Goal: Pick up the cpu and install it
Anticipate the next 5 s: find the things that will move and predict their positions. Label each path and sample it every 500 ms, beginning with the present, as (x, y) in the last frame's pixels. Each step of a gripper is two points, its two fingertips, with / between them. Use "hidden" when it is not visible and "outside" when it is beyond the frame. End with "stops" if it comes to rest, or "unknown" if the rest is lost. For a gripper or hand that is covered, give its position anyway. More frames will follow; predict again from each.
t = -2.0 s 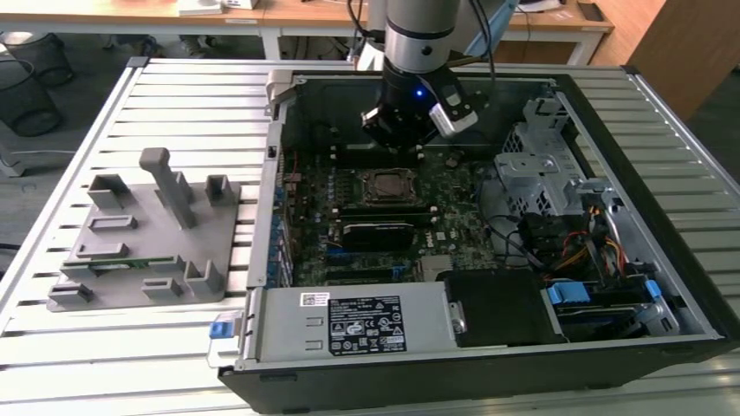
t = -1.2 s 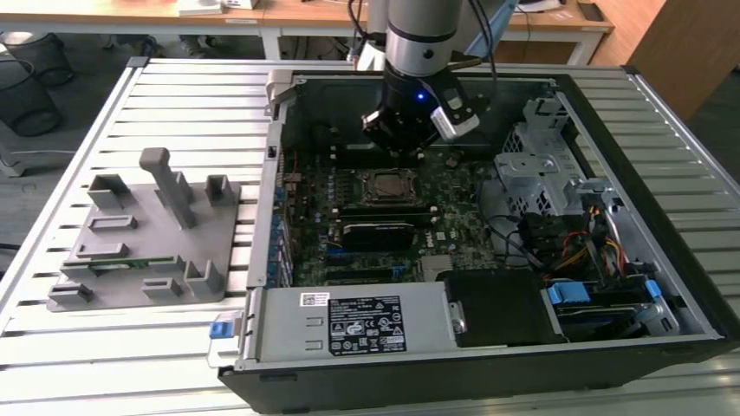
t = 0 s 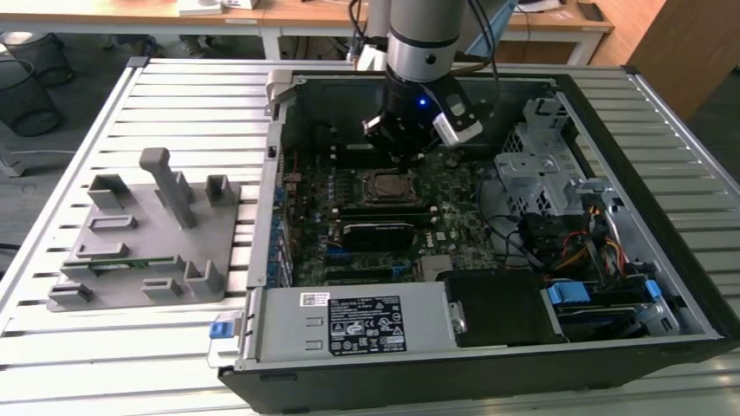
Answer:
gripper: (401, 175)/(401, 175) (401, 174)/(401, 174) (401, 171)/(401, 171) (402, 175)/(402, 175) (403, 181)/(402, 181) (398, 183)/(397, 183) (397, 188)/(397, 188) (396, 191)/(396, 191) (394, 194)/(394, 194) (390, 196)/(390, 196) (386, 197)/(386, 197)

